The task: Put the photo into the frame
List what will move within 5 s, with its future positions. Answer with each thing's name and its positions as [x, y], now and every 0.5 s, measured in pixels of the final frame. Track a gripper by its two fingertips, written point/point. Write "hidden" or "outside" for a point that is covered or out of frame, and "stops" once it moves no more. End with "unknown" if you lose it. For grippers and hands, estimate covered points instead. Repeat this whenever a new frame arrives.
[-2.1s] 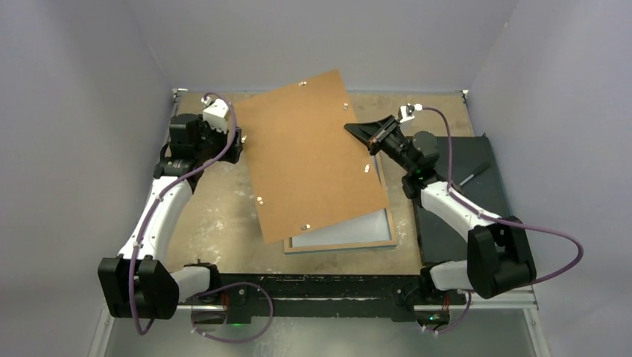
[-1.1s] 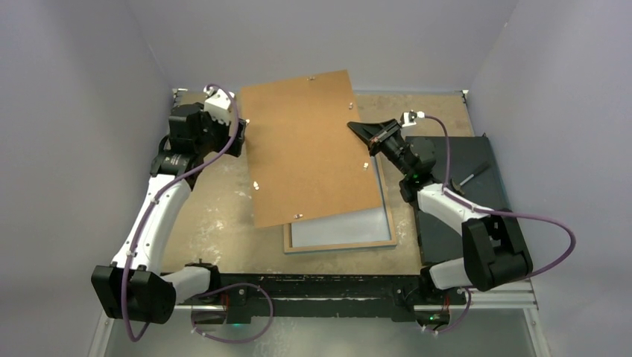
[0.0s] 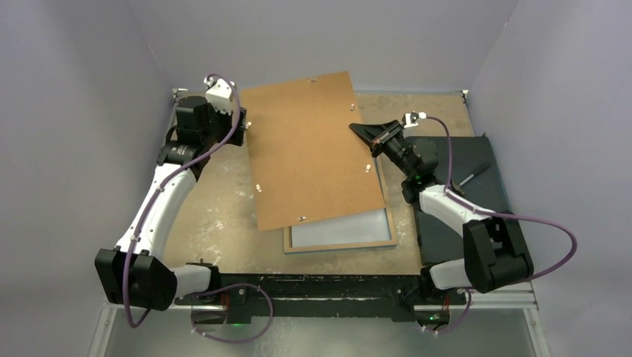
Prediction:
brown backing board: [308, 148] [314, 145] [326, 162] [339, 179] [341, 181] [339, 181] [336, 181] [335, 181] [334, 180] stops
robot's left gripper: [219, 120]/[244, 127] [230, 130]/[257, 141] [238, 142]/[263, 154] [240, 147]/[264, 159] [241, 147]/[263, 159] [241, 148]/[264, 159] [242, 151]/[264, 162] [242, 152]/[264, 163] [242, 154]/[264, 165] [243, 157]/[264, 168] [244, 161]/[265, 171]
robot's right gripper: [350, 125]/[350, 125] [356, 124]/[356, 124] [380, 143]/[380, 143] [378, 156]/[378, 156] [376, 157]/[376, 157] [376, 156]/[376, 156] [370, 159]/[370, 159] [371, 157]/[371, 157] [369, 158]/[369, 158] [364, 159]/[364, 159] [364, 164]/[367, 167]

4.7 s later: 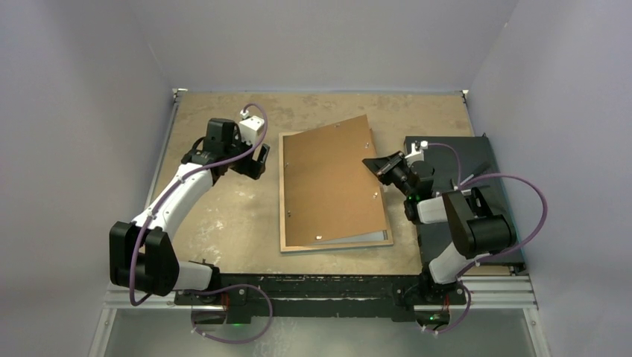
robot's left gripper: [243, 158]/[264, 169] [244, 161]/[265, 172] [244, 161]/[265, 172] [244, 161]/[265, 172] [244, 161]/[265, 172] [229, 143]/[257, 155] [222, 147]/[251, 159] [227, 165]/[253, 176] [233, 176]/[257, 187] [230, 173]/[254, 182] [236, 179]/[258, 188]
robot's right gripper: [364, 159]/[364, 160] [358, 160]/[364, 165] [346, 168]/[370, 173] [342, 170]/[368, 169] [337, 167]/[363, 166] [346, 138]/[372, 143] [355, 154]/[380, 161] [369, 162]/[393, 172] [387, 171]/[409, 185] [379, 187]/[400, 201] [361, 190]/[380, 204]

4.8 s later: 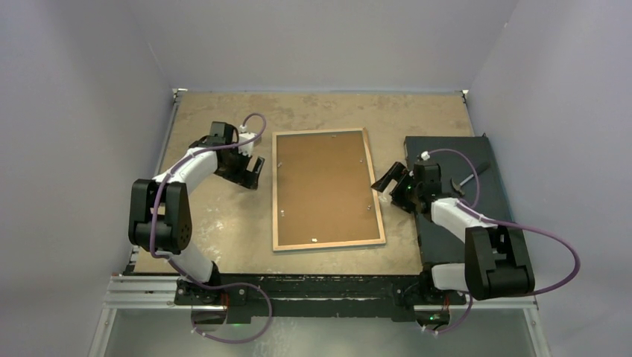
robot's left gripper: [235, 178]/[257, 187] [237, 176]/[258, 184] [236, 180]/[251, 185] [250, 186]/[258, 187] [259, 184]/[265, 185] [261, 190]/[265, 191] stops
robot's right gripper: [372, 186]/[391, 200] [351, 190]/[369, 203] [350, 177]/[370, 189] [325, 170]/[336, 175] [282, 176]/[290, 178] [272, 200]/[280, 200] [273, 210]/[280, 210] [270, 212]/[276, 212] [267, 211]/[273, 212] stops

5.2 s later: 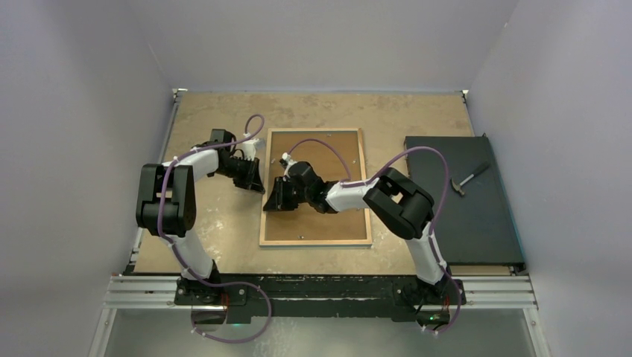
robot's left gripper: [263, 191]/[264, 191] [263, 191]/[264, 191] [264, 191]/[264, 191] [264, 191]/[264, 191] [264, 191]/[264, 191] [259, 189]/[262, 189] [262, 177]/[266, 177] stops
robot's right gripper: [265, 207]/[268, 207] [266, 206]/[269, 206] [271, 209]/[279, 209] [264, 211]/[271, 210] [262, 206]/[267, 206] [270, 184]/[278, 184] [281, 162]/[289, 164] [275, 160]/[282, 162] [270, 163]/[276, 164] stops

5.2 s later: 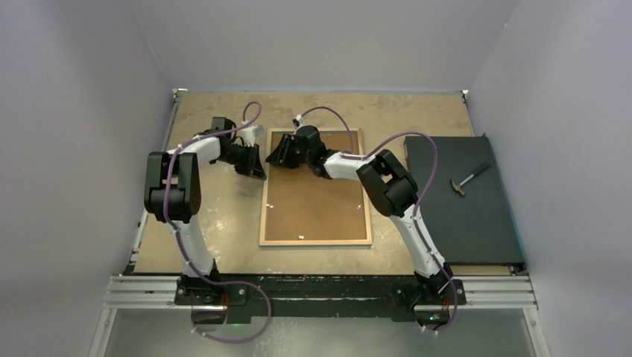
robot's left gripper: [265, 177]/[266, 177] [265, 177]/[266, 177] [264, 177]/[266, 177] [264, 177]/[266, 178] [264, 177]/[266, 178] [264, 177]/[266, 178] [264, 178]/[265, 178] [264, 178]/[266, 178] [254, 185]/[256, 186] [253, 197]/[255, 199] [263, 198]/[264, 200]
robot's right gripper: [267, 160]/[272, 162] [267, 161]/[271, 162] [266, 160]/[271, 162] [266, 159]/[271, 161] [269, 160]/[277, 163] [263, 162]/[272, 164] [263, 158]/[272, 160] [262, 158]/[271, 160] [288, 125]/[311, 132] [355, 138]/[375, 150] [321, 122]/[341, 131]

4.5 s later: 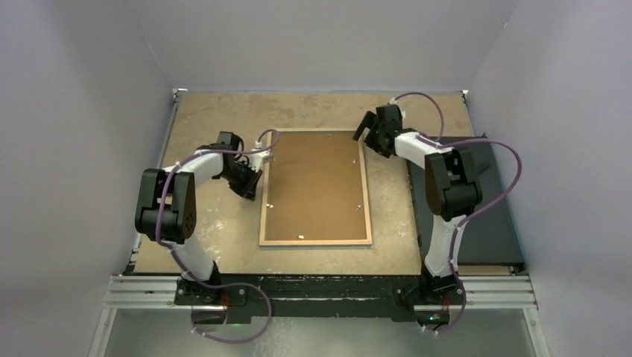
brown backing board: [315, 185] [317, 188] [319, 191] [316, 197] [314, 203] [314, 203] [314, 198] [313, 189] stops
wooden picture frame: [315, 186] [317, 189] [319, 191] [316, 197] [314, 203] [314, 203] [314, 199] [313, 190] stops
robot's left gripper: [253, 197]/[255, 199] [262, 198]/[264, 200] [280, 225]/[282, 227] [244, 159]/[254, 165] [248, 181]/[252, 182] [249, 188]/[250, 189] [248, 189]/[249, 189] [247, 190]/[248, 190] [247, 184]/[250, 184] stops
robot's right gripper: [355, 138]/[376, 149] [322, 122]/[342, 131] [283, 126]/[303, 130] [285, 131]/[307, 134] [356, 161]/[381, 170] [364, 192]/[389, 201] [359, 183]/[383, 193] [359, 163]/[383, 172] [329, 141]/[353, 149] [277, 160]/[300, 163] [261, 164]/[280, 168]

